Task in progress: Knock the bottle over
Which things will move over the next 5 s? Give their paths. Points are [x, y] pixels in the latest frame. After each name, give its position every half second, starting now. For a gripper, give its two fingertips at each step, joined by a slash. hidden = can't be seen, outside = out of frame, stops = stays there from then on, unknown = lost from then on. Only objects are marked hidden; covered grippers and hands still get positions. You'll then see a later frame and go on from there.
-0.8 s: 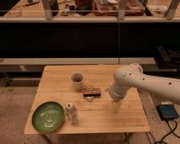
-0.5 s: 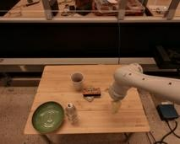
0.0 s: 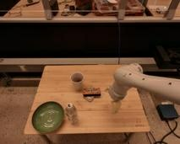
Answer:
robot's right gripper: [112, 111]/[105, 92] [112, 111]/[105, 92] [111, 109]/[105, 96] [103, 109]/[100, 101] [99, 116]/[95, 108] [97, 121]/[93, 112] [93, 122]/[89, 114] [89, 122]/[84, 114] [86, 122]/[82, 114] [84, 120]/[79, 111] [84, 122]/[80, 114]

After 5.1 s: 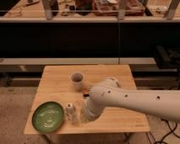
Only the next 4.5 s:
clear plastic bottle: [72, 113] [72, 113] [72, 113] [72, 113] [72, 113] [72, 113] [71, 113] [70, 113] [69, 111] [72, 107]
robot's right gripper: [84, 123]/[79, 114] [83, 123]/[78, 115] [87, 124]/[83, 115] [84, 119]/[80, 111] [83, 121]/[79, 112] [82, 119]/[78, 111] [74, 114]/[70, 106] [72, 114]/[68, 106] [68, 110]/[65, 102] [70, 110]/[67, 102]

